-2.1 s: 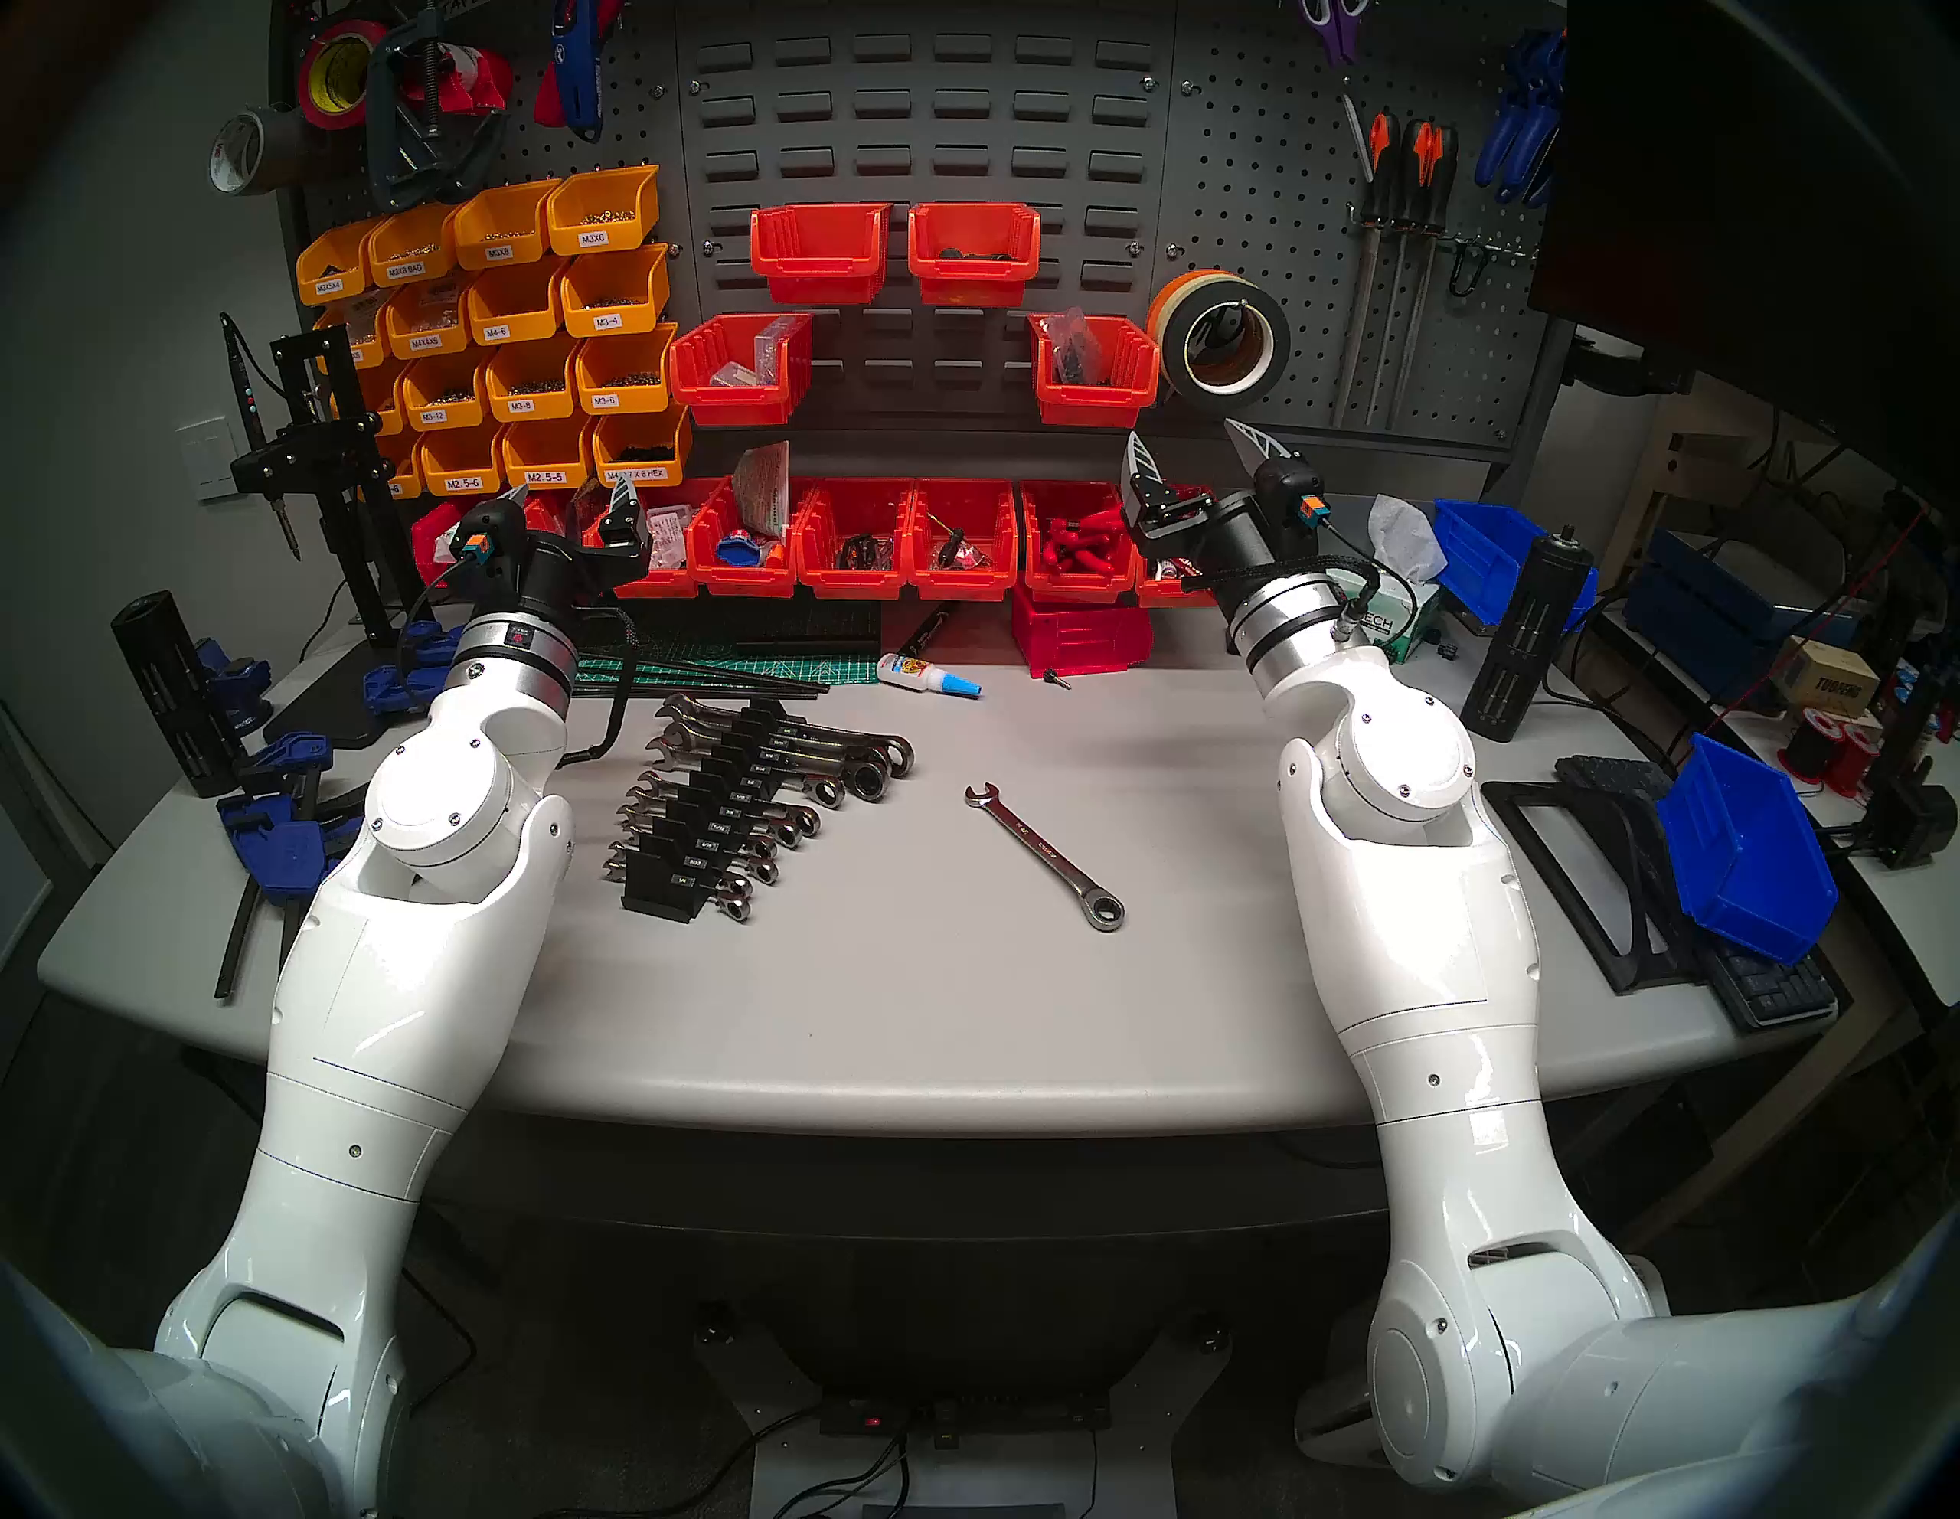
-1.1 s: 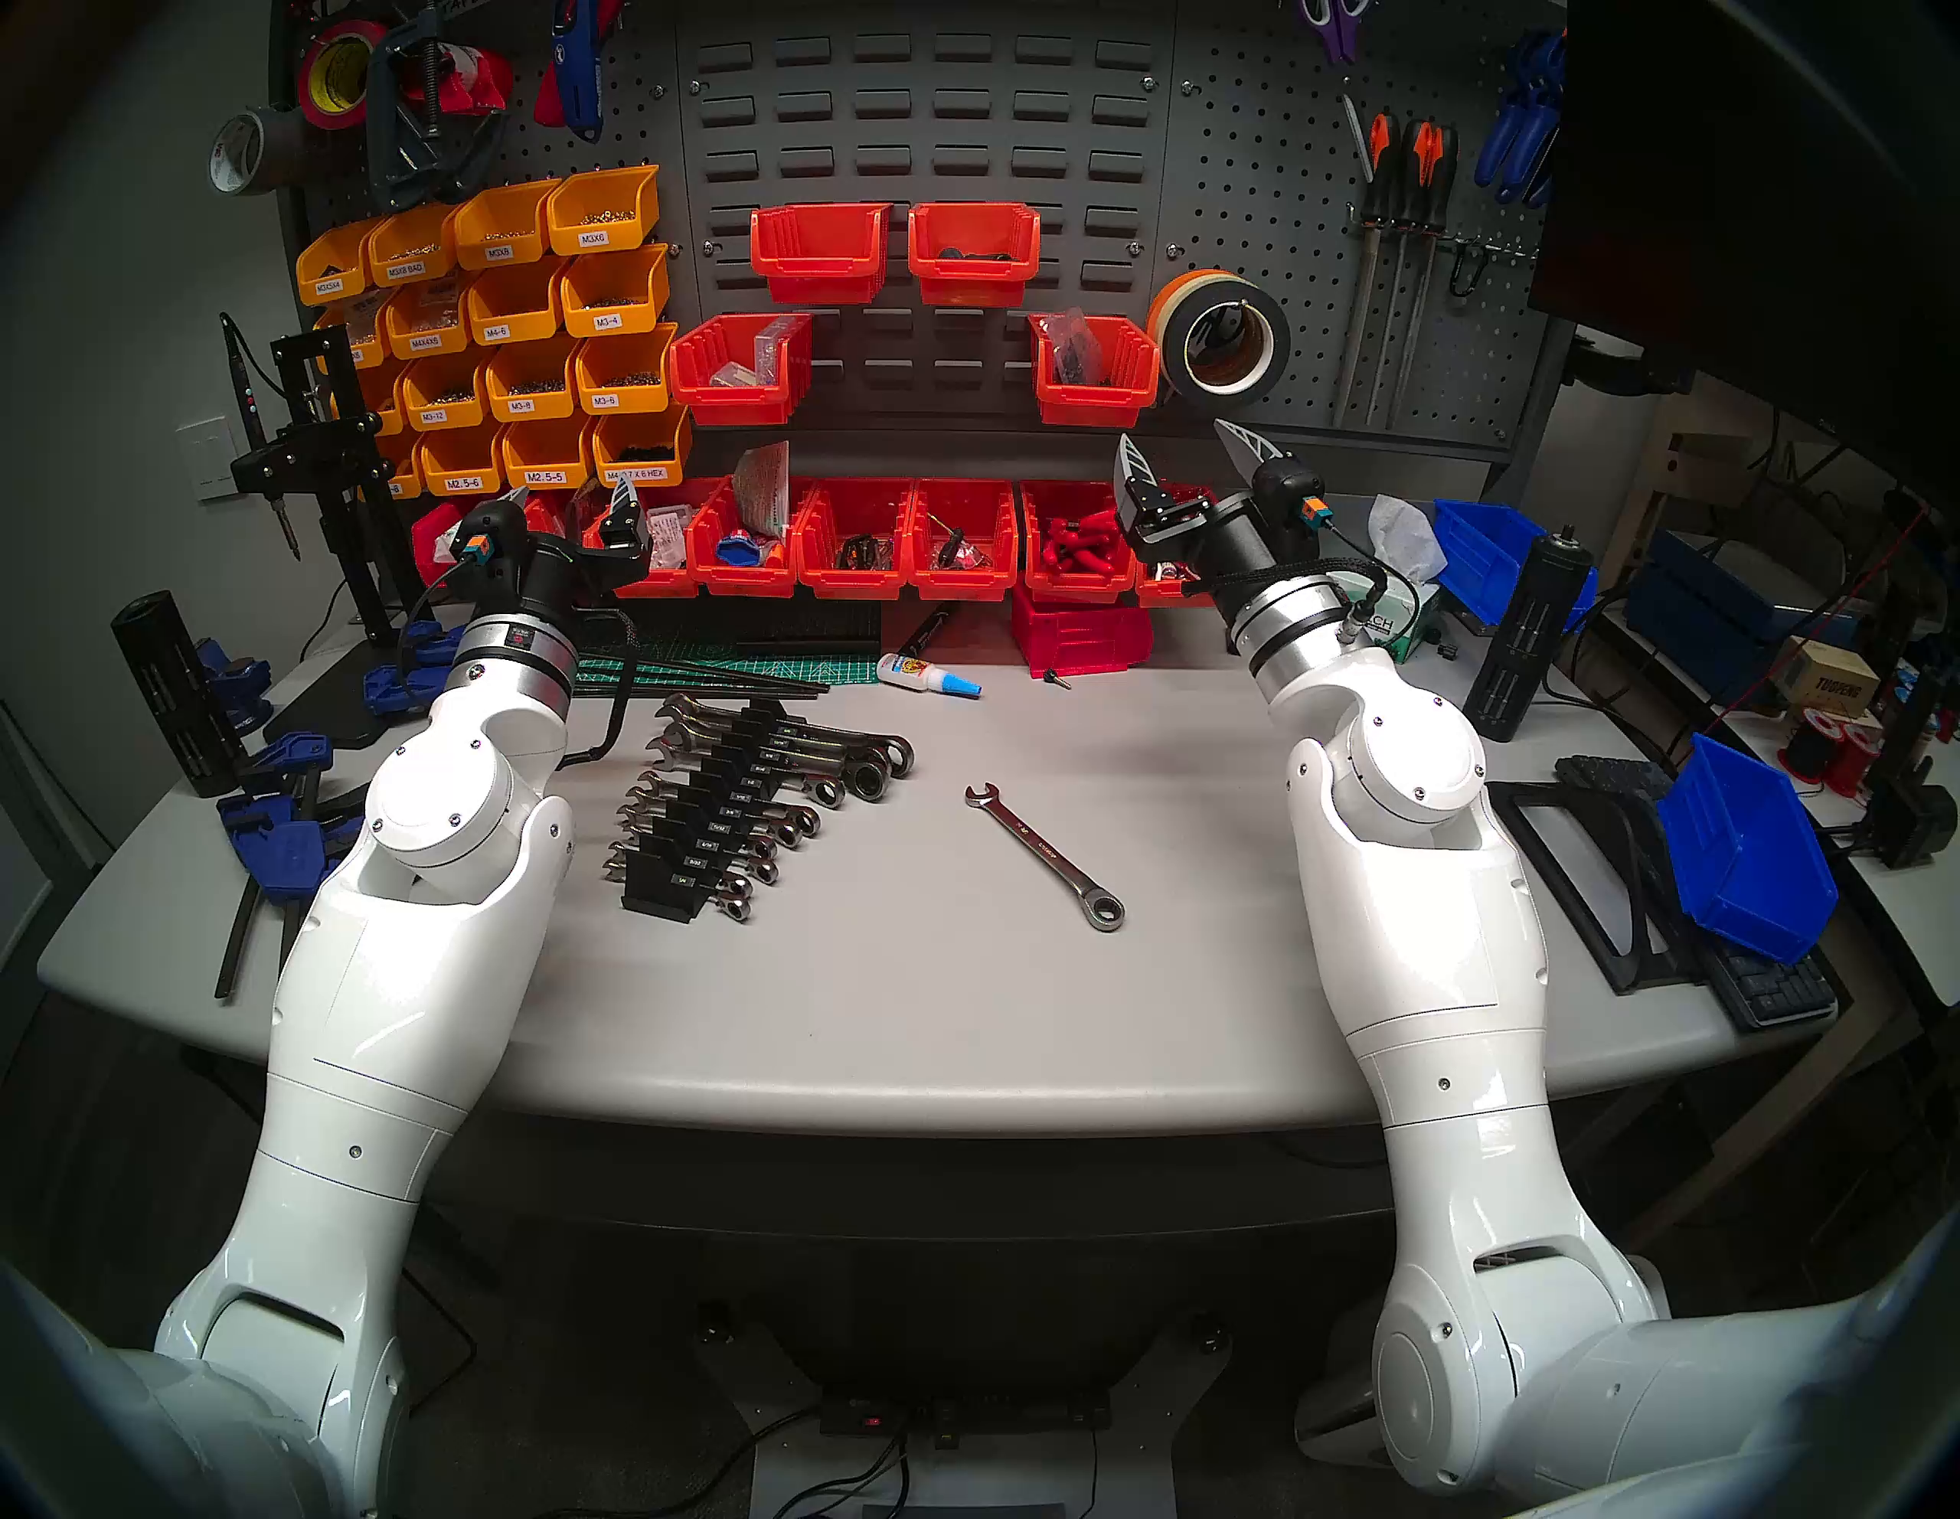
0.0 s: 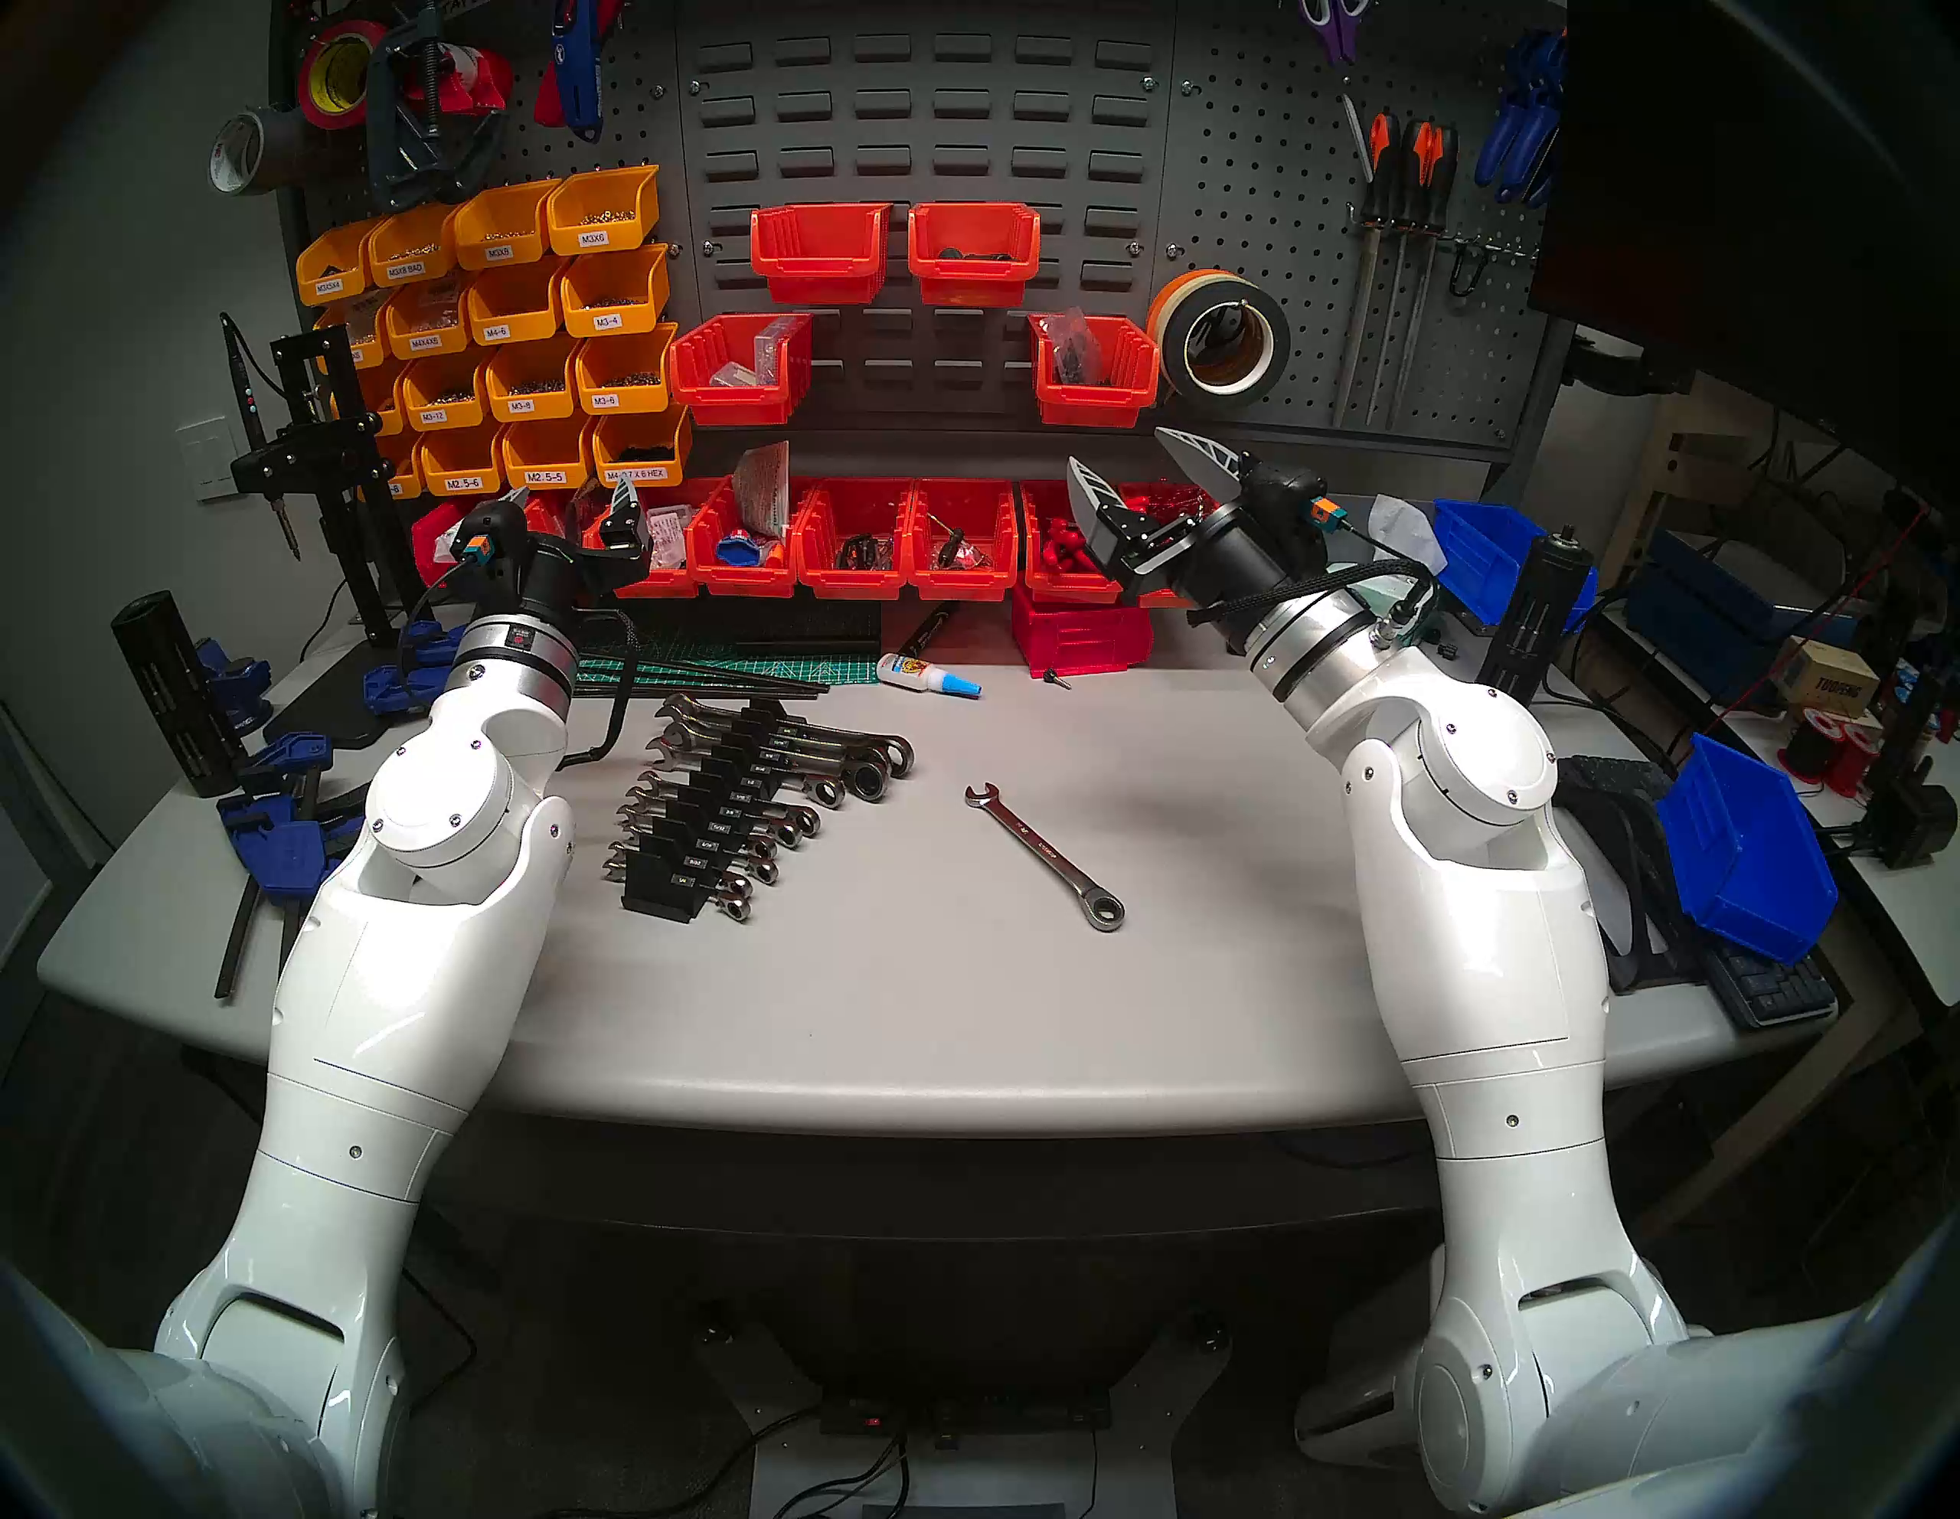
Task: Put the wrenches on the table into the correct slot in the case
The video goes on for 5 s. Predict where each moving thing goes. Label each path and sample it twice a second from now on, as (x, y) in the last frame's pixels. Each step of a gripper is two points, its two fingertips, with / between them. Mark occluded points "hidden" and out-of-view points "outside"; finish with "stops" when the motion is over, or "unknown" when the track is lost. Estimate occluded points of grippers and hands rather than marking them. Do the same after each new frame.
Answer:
robot's right gripper: (1194, 471)/(1111, 503) (1188, 467)/(1110, 501) (1163, 476)/(1092, 513) (1139, 507)/(1079, 544) (1112, 551)/(1063, 595) (1094, 596)/(1053, 649) (1068, 647)/(1033, 712) (1065, 689)/(1035, 767) (1056, 724)/(1033, 814) (1040, 764)/(1027, 866) (1043, 799)/(1040, 911)

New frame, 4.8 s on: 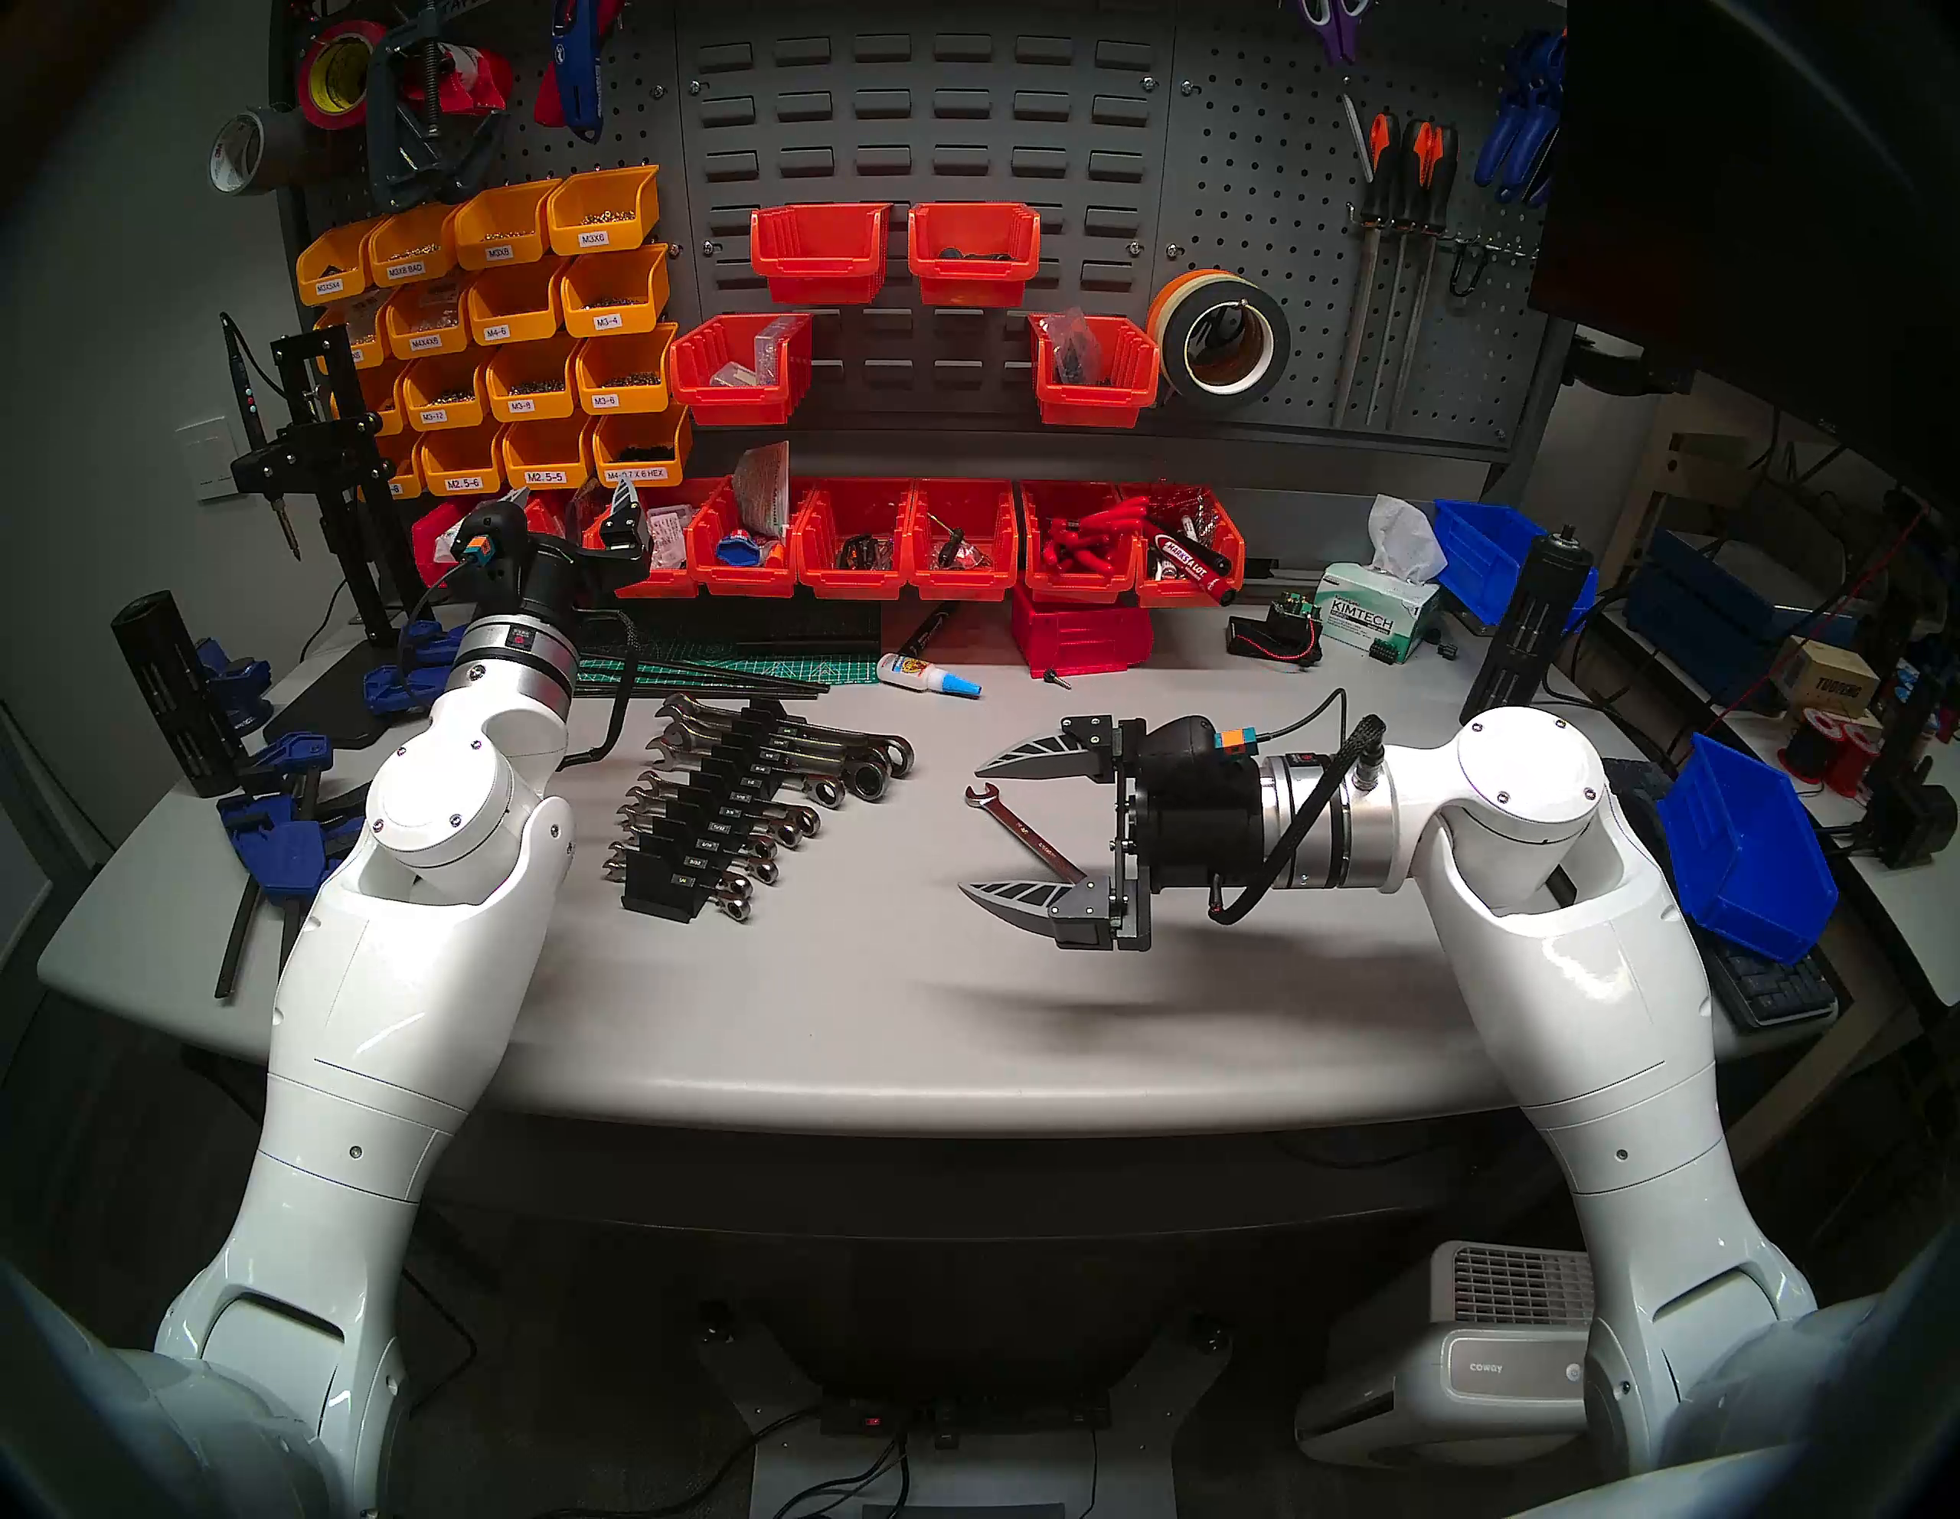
robot's right gripper: (1043, 783)/(1036, 891) (1045, 816)/(1047, 931) (1052, 828)/(1060, 945) (1043, 847)/(1066, 966) (1039, 853)/(1078, 969) (1044, 853)/(1089, 965) (1056, 820)/(1091, 931) (1054, 818)/(1089, 927) (1061, 809)/(1093, 917) (1076, 804)/(1106, 909) (1092, 797)/(1121, 901)

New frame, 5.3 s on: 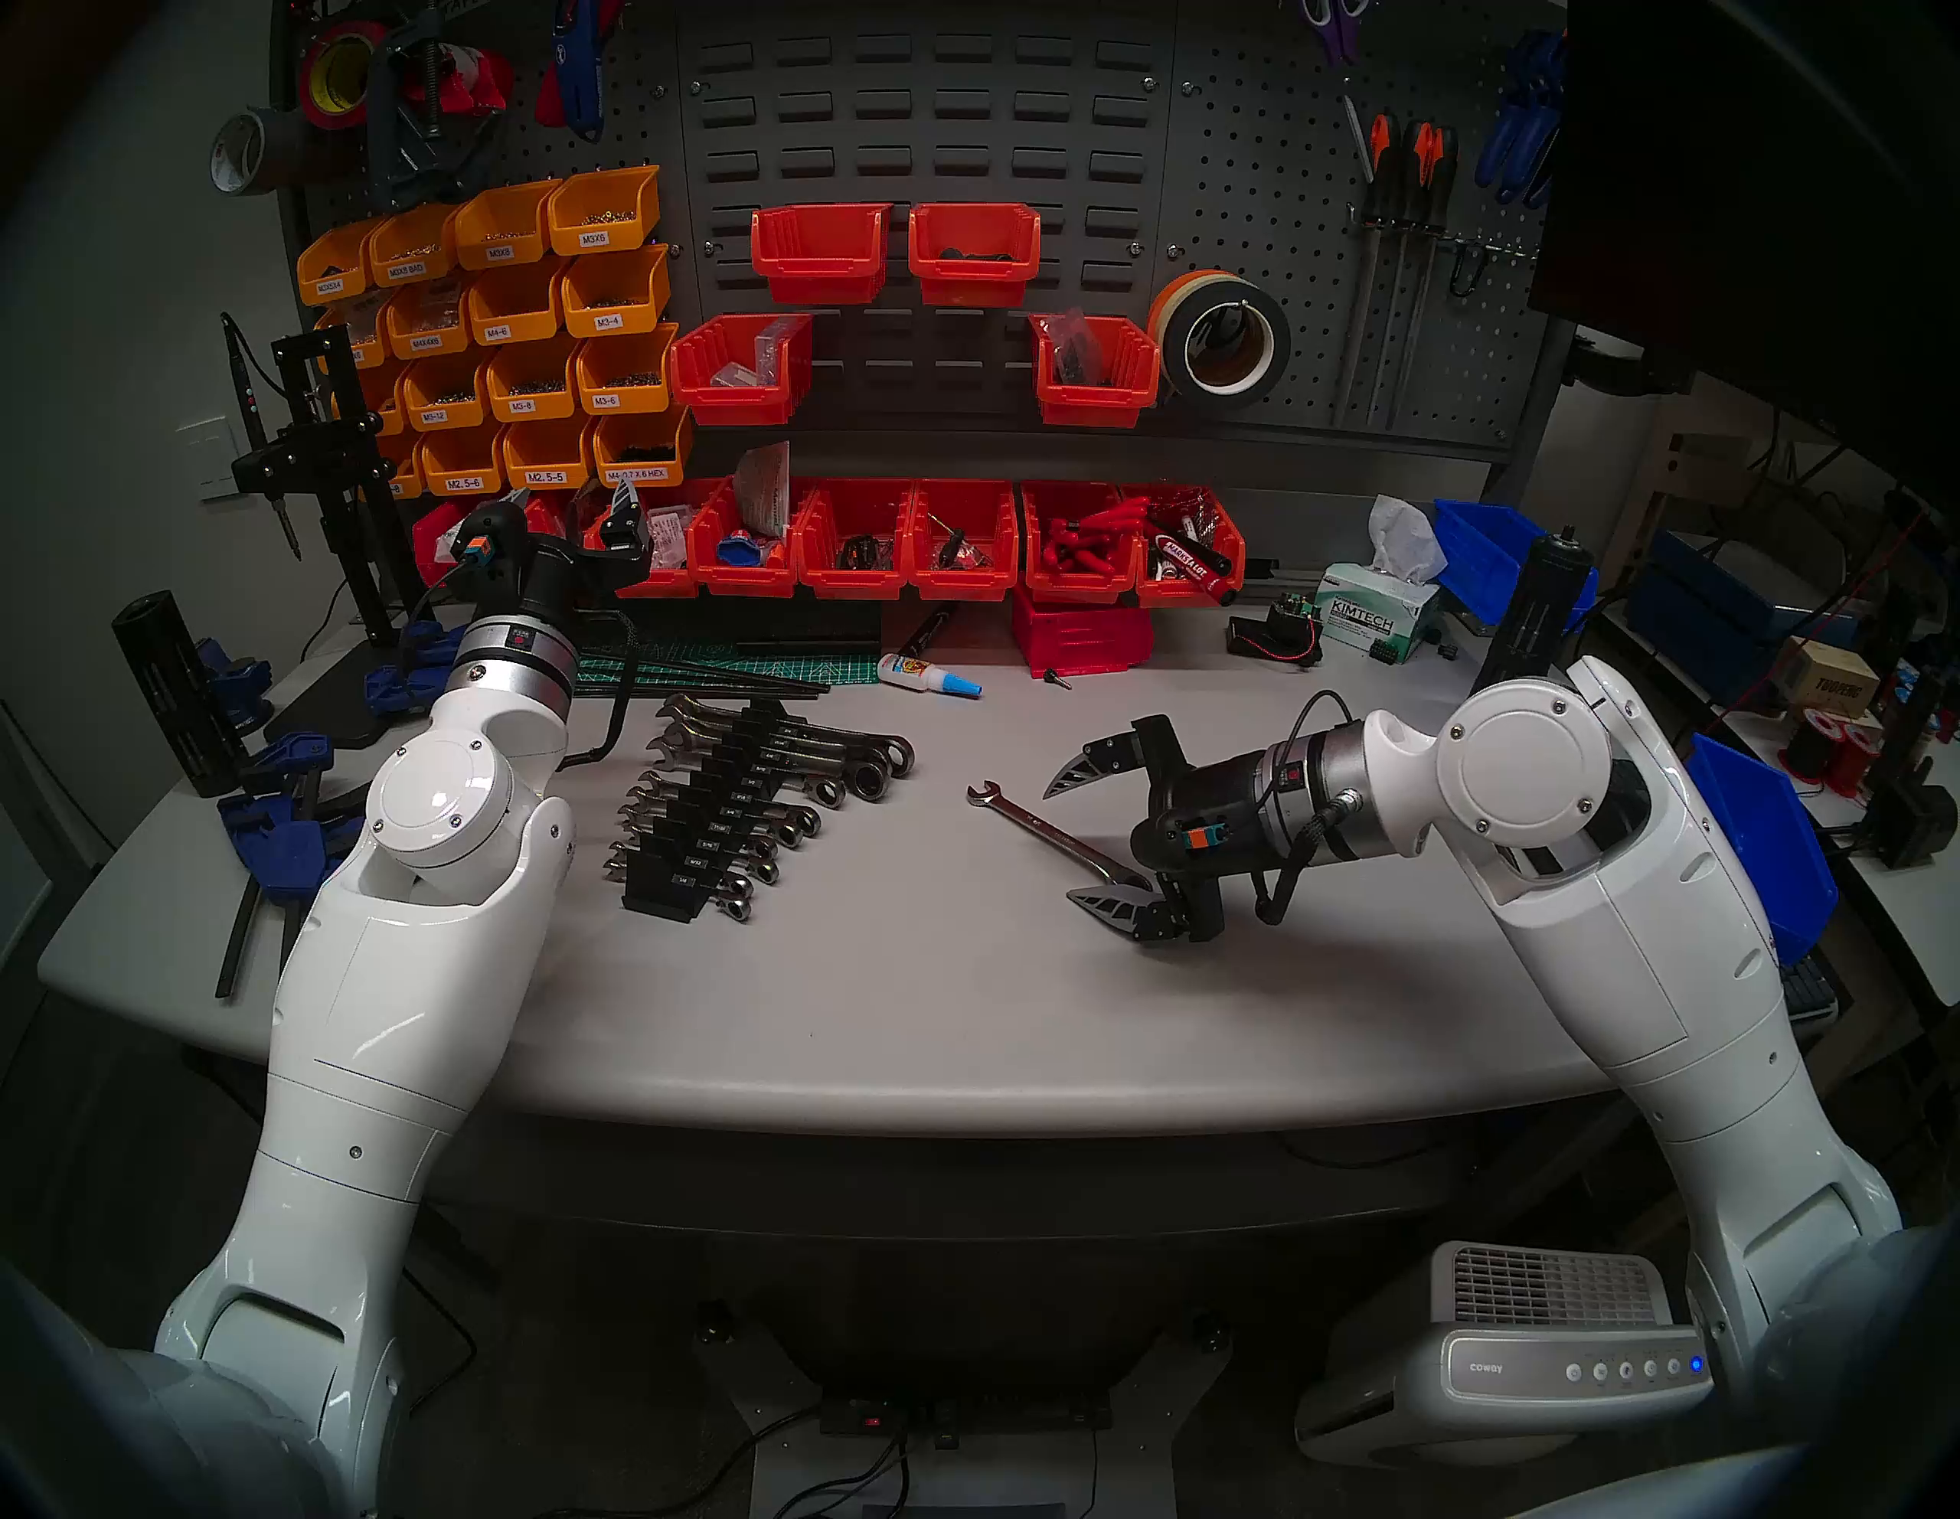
silver combination wrench: (1063, 842) (1069, 833) (1072, 827) (1078, 812) (1078, 805) stops
robot's right gripper: (1098, 795)/(1125, 898) (1124, 785)/(1149, 887) (1142, 778)/(1165, 880) (1181, 763)/(1200, 862) (1194, 755)/(1211, 854) (1208, 743)/(1222, 837) (1217, 732)/(1228, 824) (1230, 724)/(1240, 815) (1235, 722)/(1244, 813) (1239, 719)/(1245, 809) (1247, 711)/(1248, 801)

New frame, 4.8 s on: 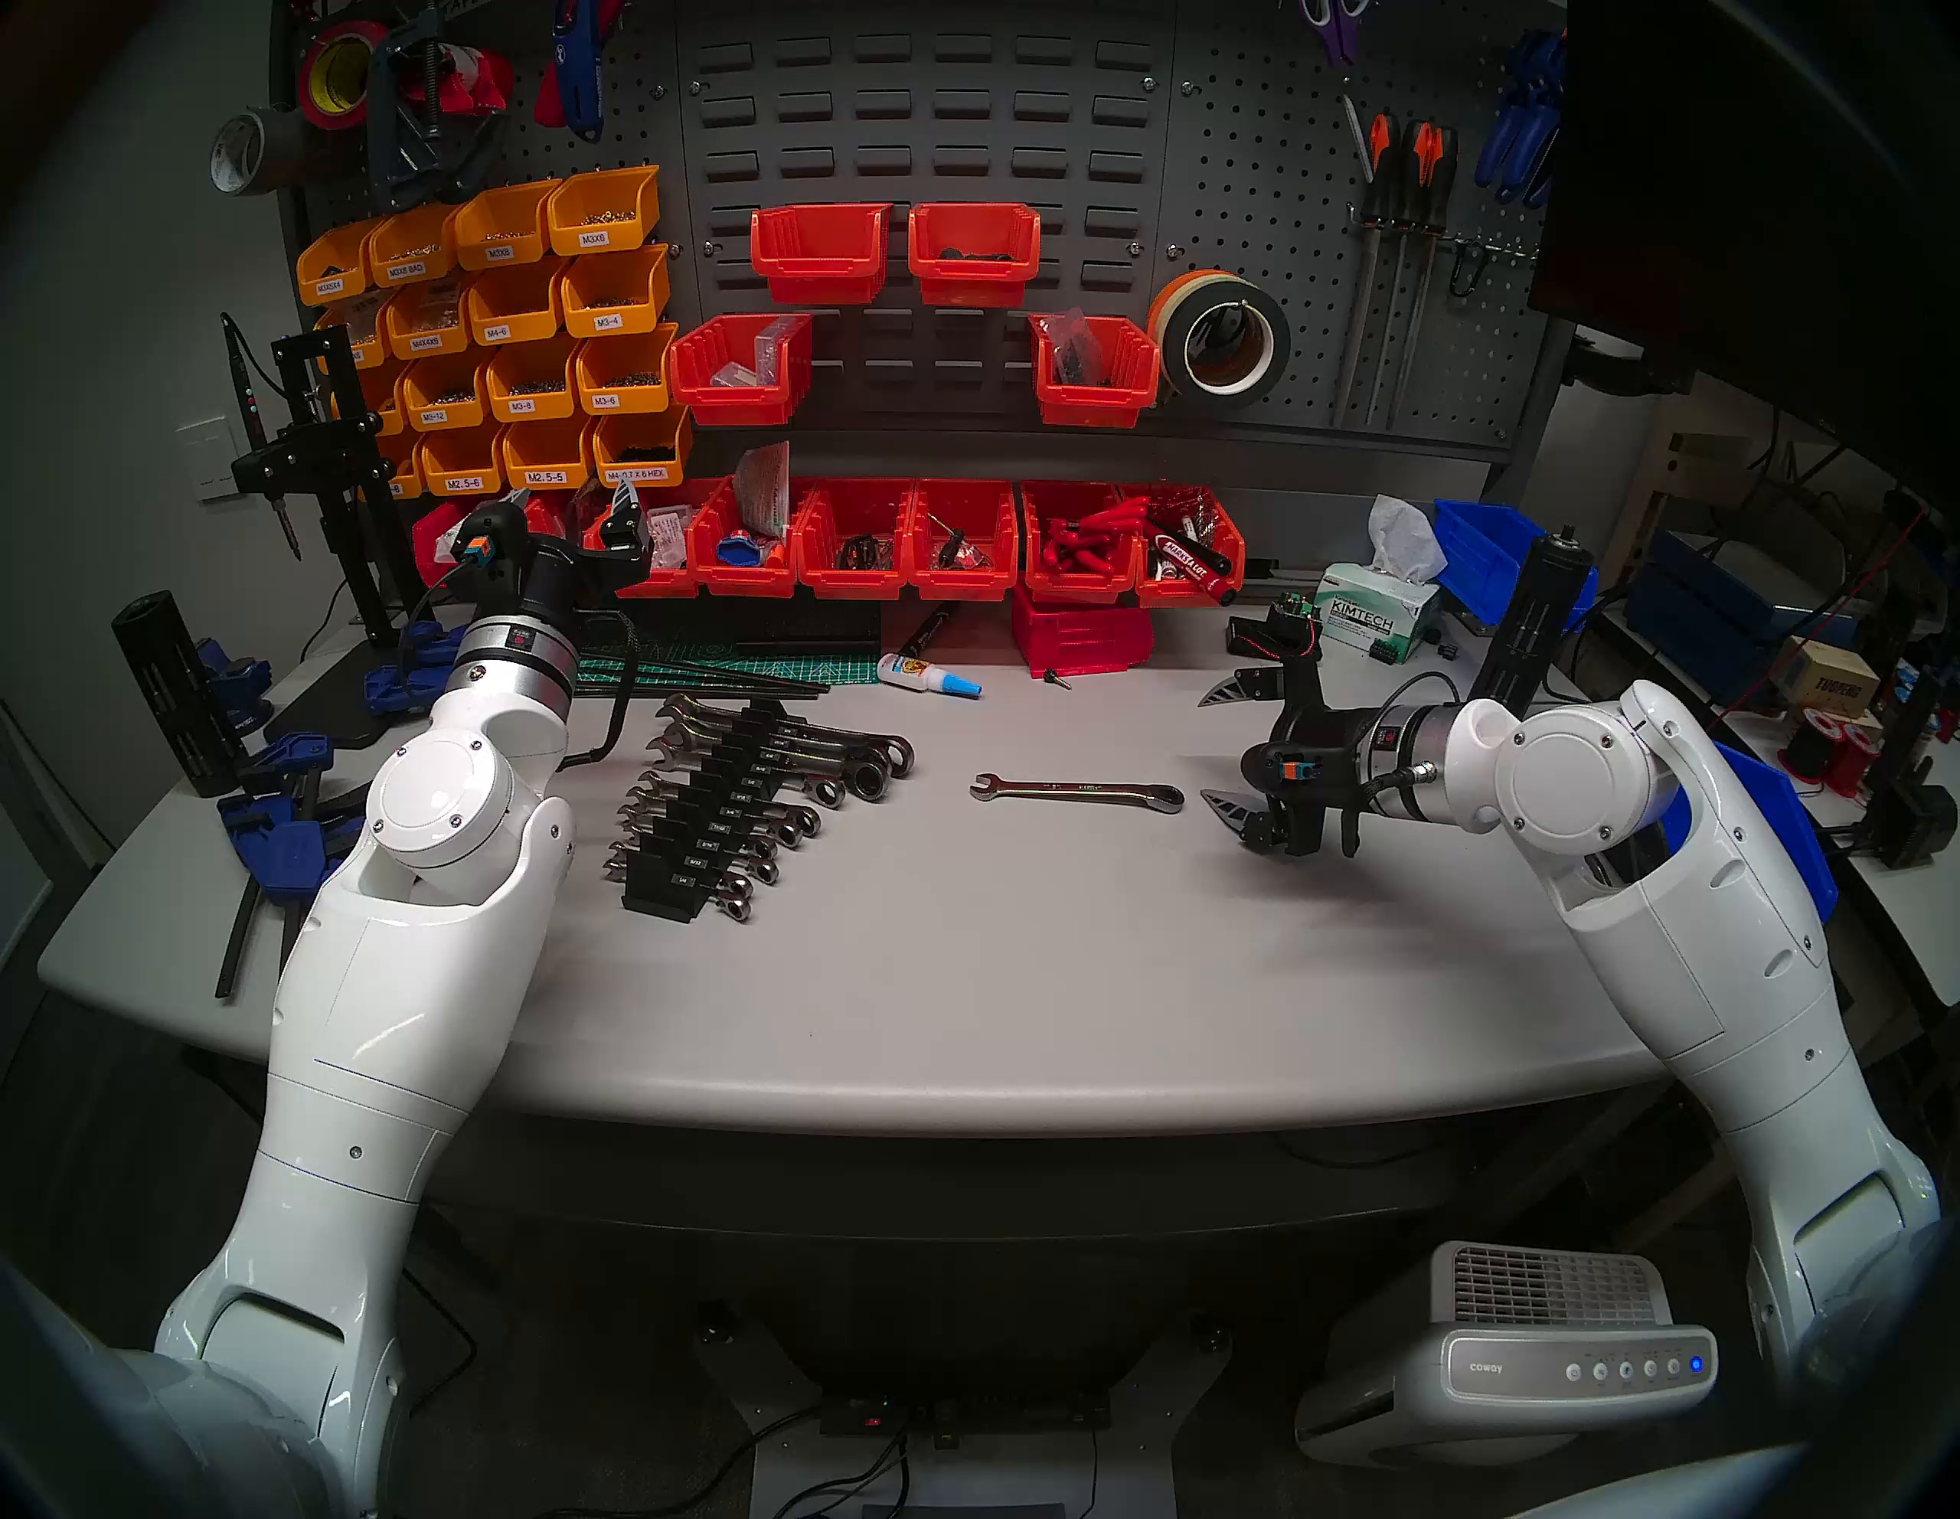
robot's right gripper: (1245, 713)/(1247, 803) (1248, 711)/(1249, 802) (1257, 728)/(1262, 819) (1232, 749)/(1239, 843) (1190, 742)/(1198, 836) (1155, 733)/(1165, 825) (1129, 722)/(1140, 813) (1130, 714)/(1137, 805) (1144, 706)/(1150, 795) (1143, 700)/(1149, 787) (1107, 696)/(1116, 784)

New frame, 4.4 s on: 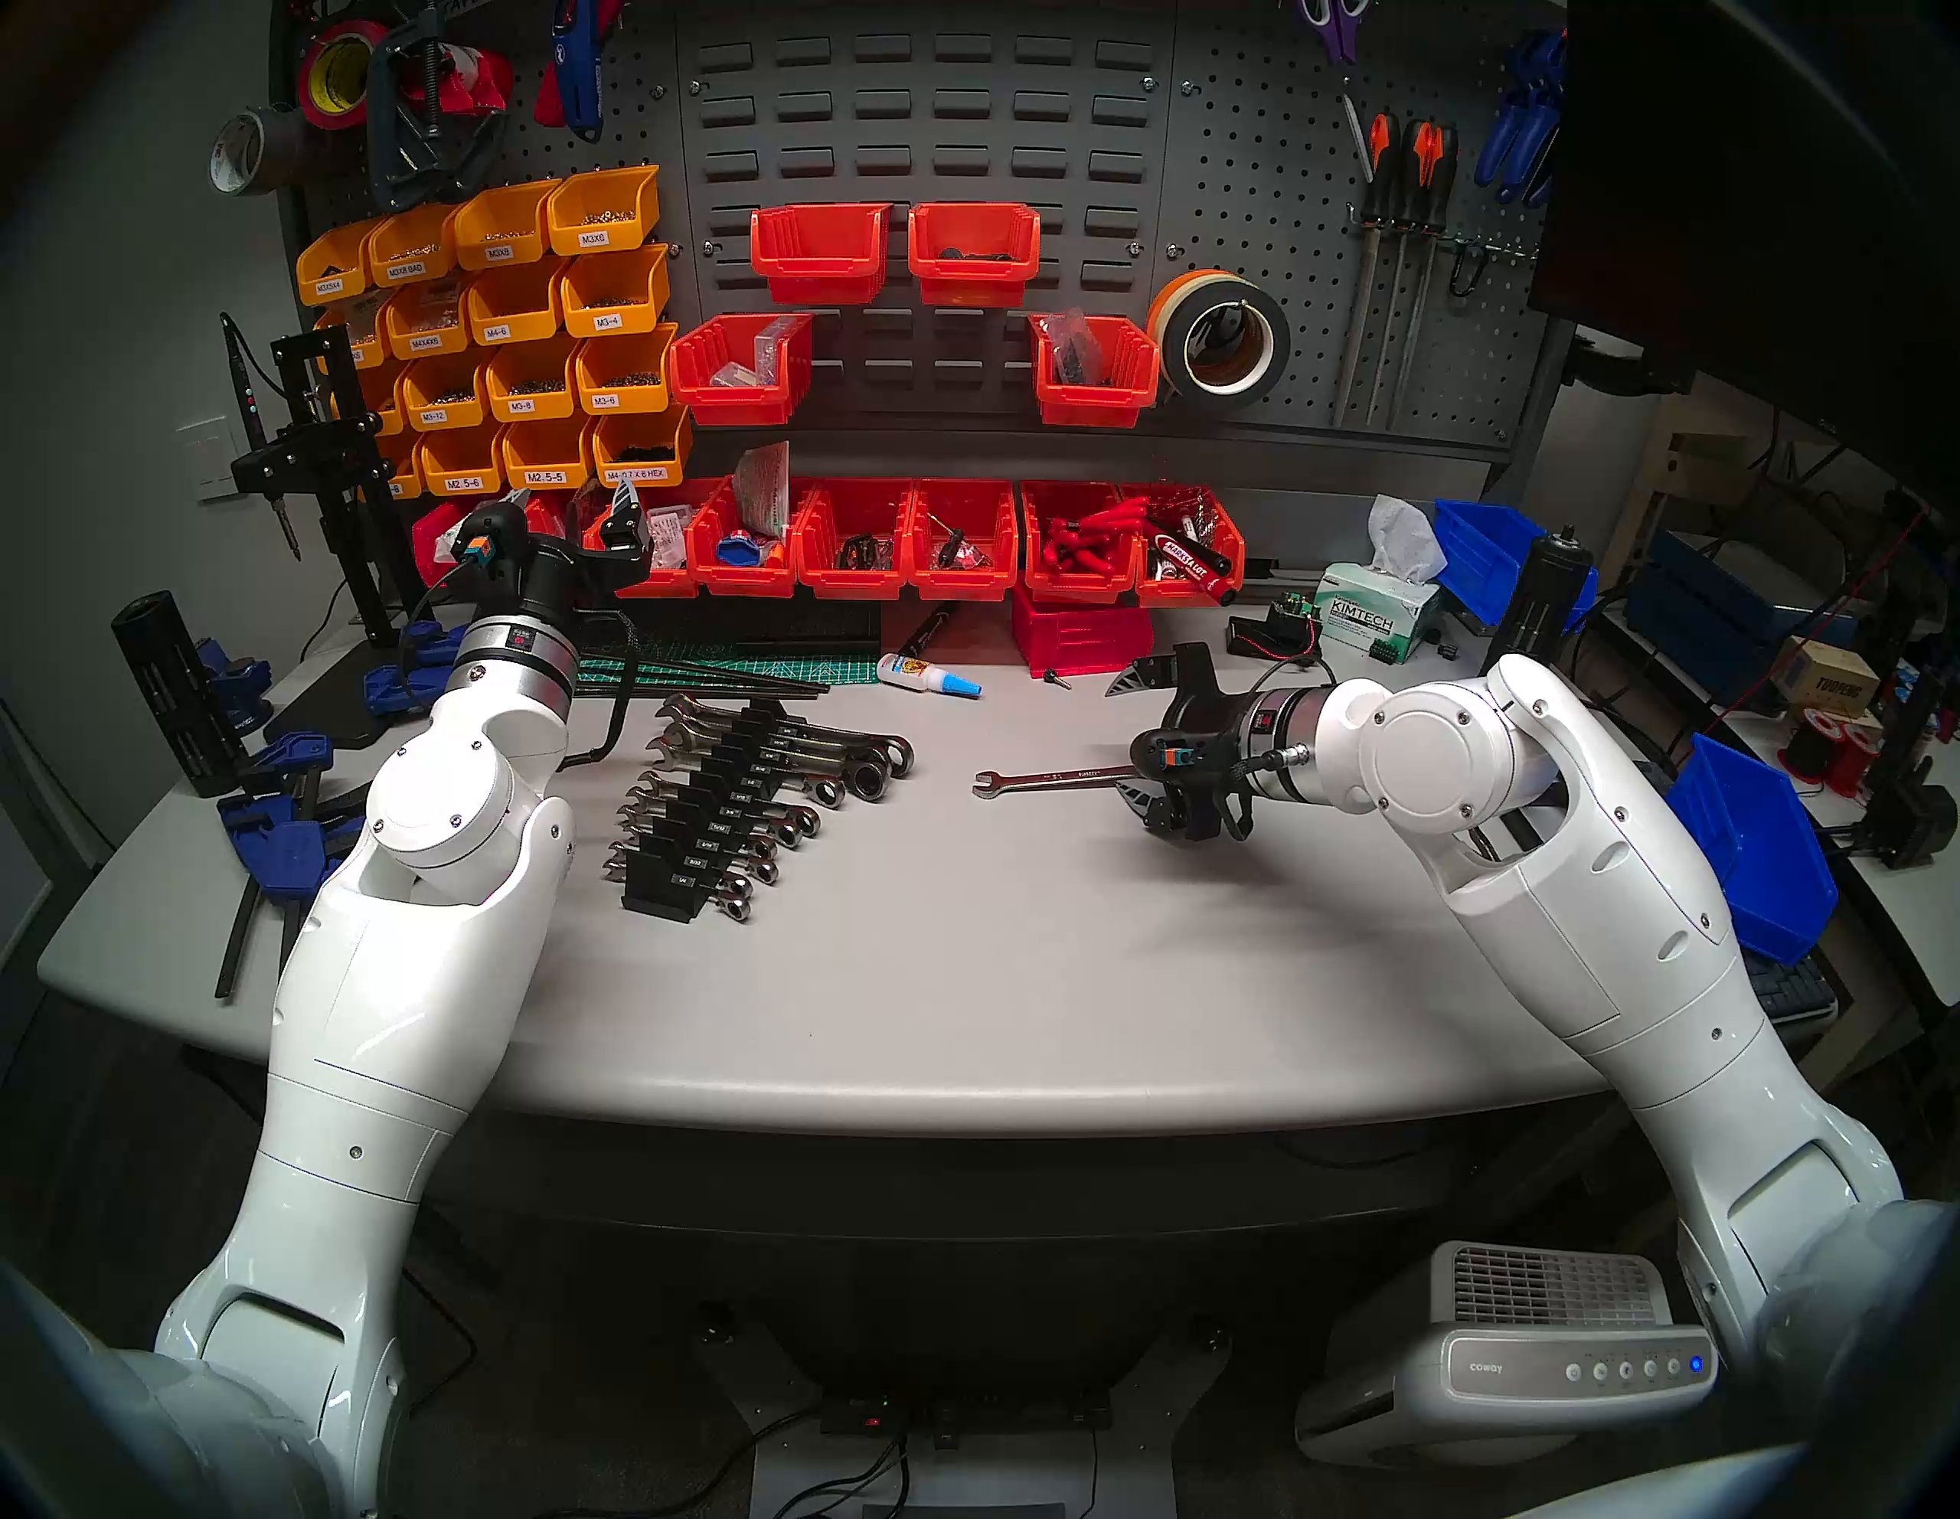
robot's right gripper: (1146, 701)/(1152, 789) (1113, 697)/(1122, 784) (1097, 694)/(1106, 782) (1099, 692)/(1107, 779) (1112, 690)/(1120, 777) (1122, 690)/(1131, 776) (1117, 686)/(1128, 771) (1112, 681)/(1122, 765) (1110, 740)/(1111, 743) stops

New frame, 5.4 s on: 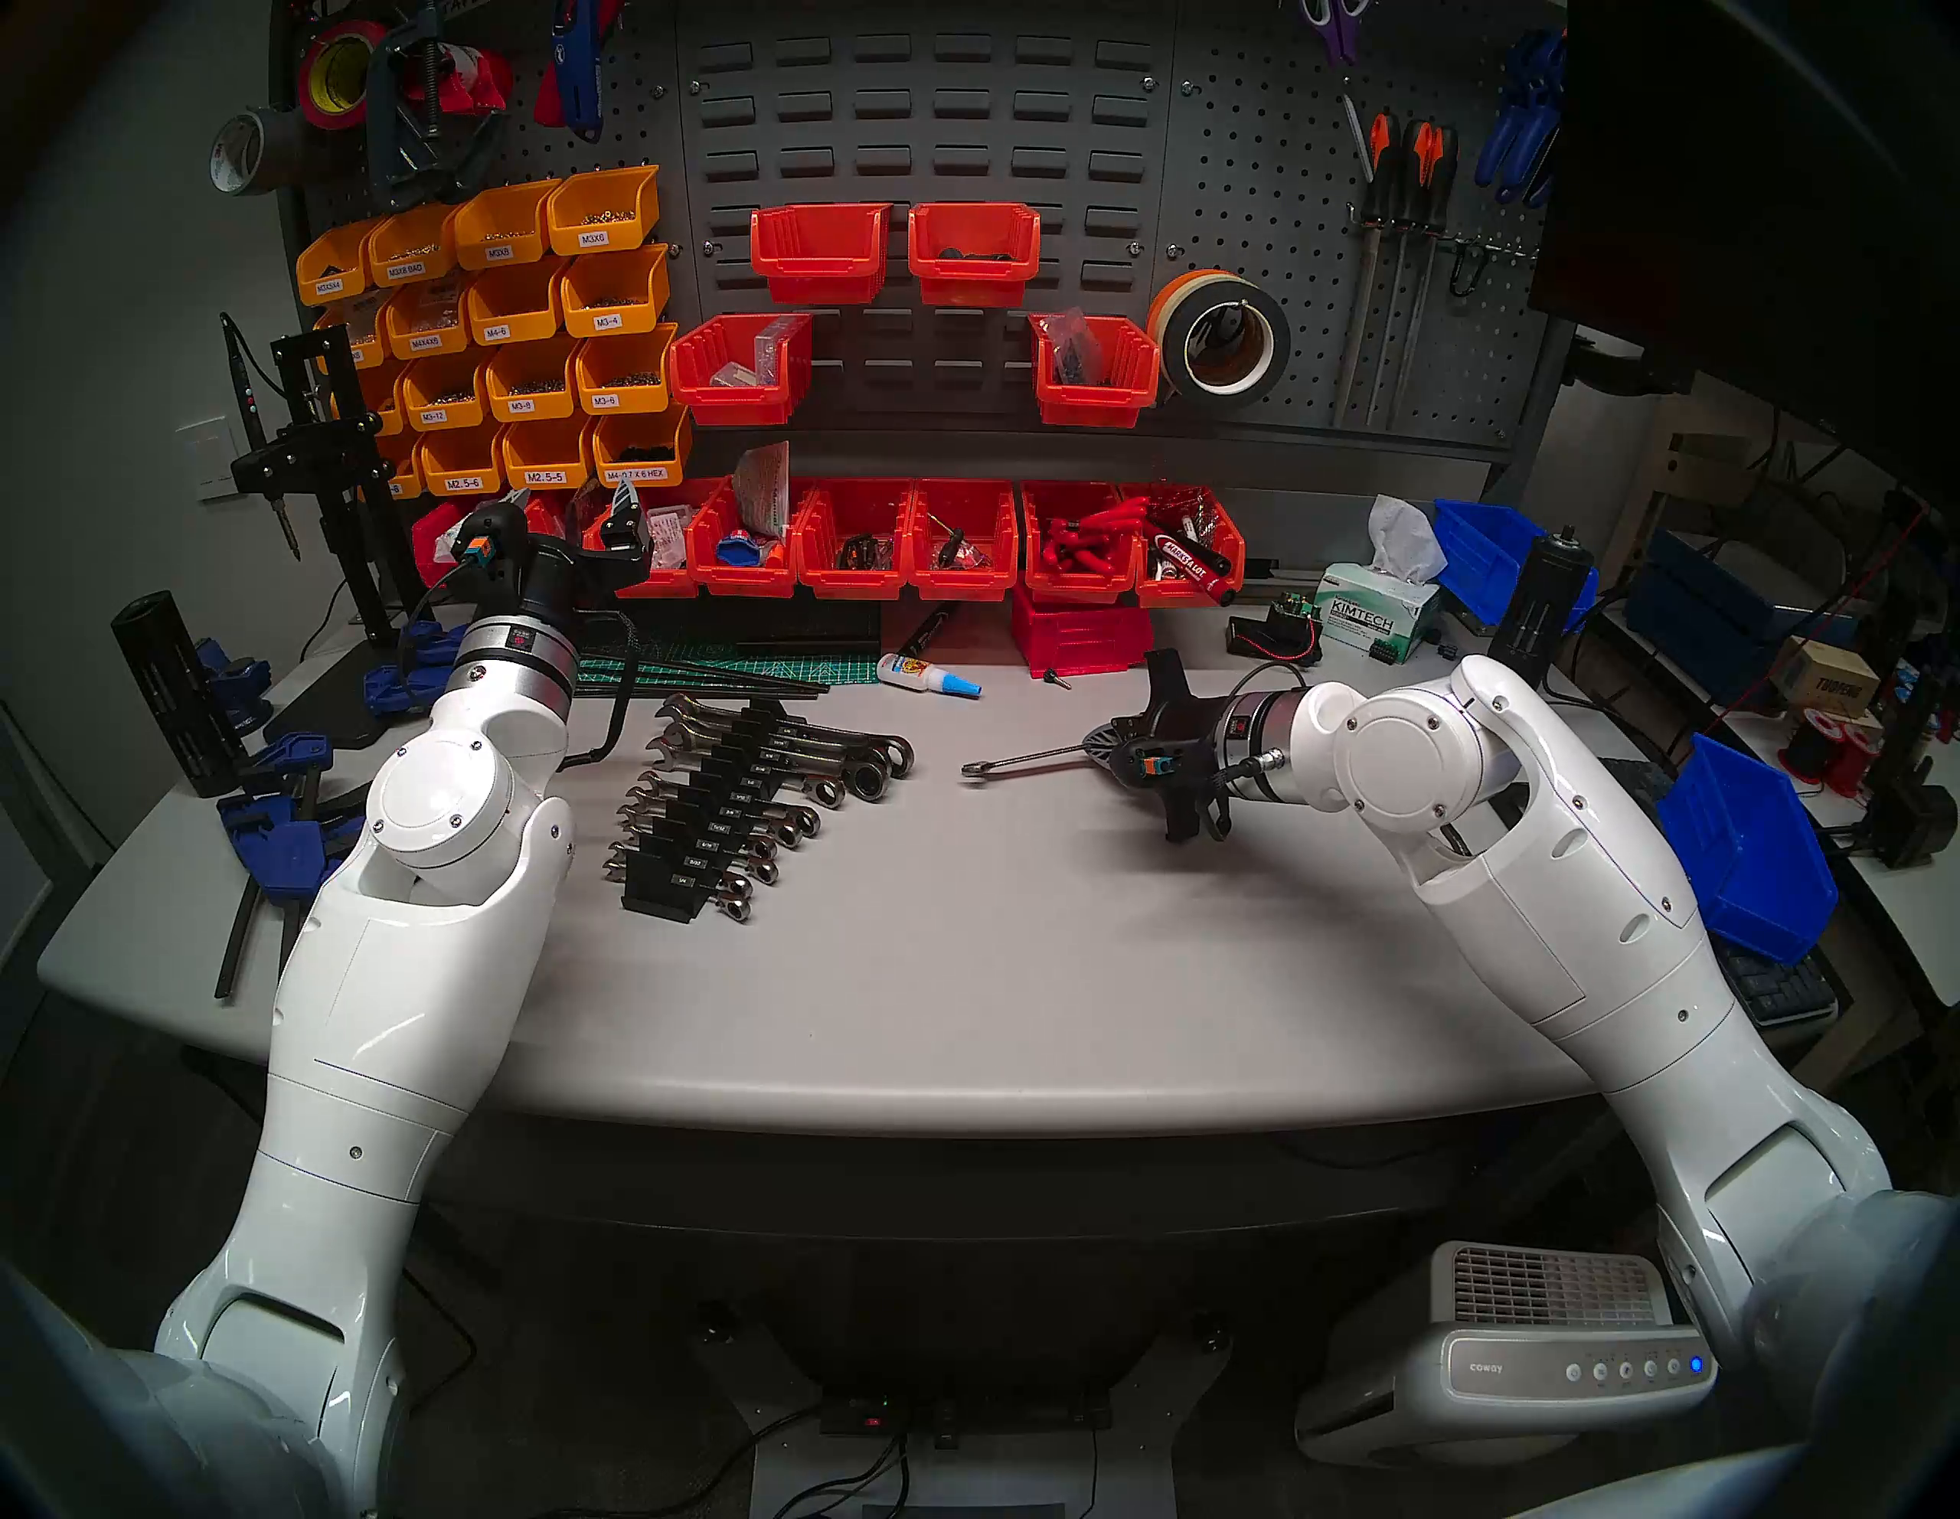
silver combination wrench: (1063, 756) (1075, 756) (1071, 744) (1061, 724) (1058, 714) (1057, 707) (1058, 712) (1059, 724) (1066, 753) (1067, 754) (1061, 734)
robot's right gripper: (1123, 747)/(1124, 750) (1136, 747)/(1136, 749) (1129, 732)/(1129, 735) (1120, 714)/(1121, 717) (1121, 699)/(1121, 701) (1121, 684)/(1122, 686) (1121, 710)/(1122, 712) (1123, 711)/(1123, 714) (1133, 747)/(1134, 749) (1136, 748)/(1136, 750) (1130, 730)/(1130, 732)

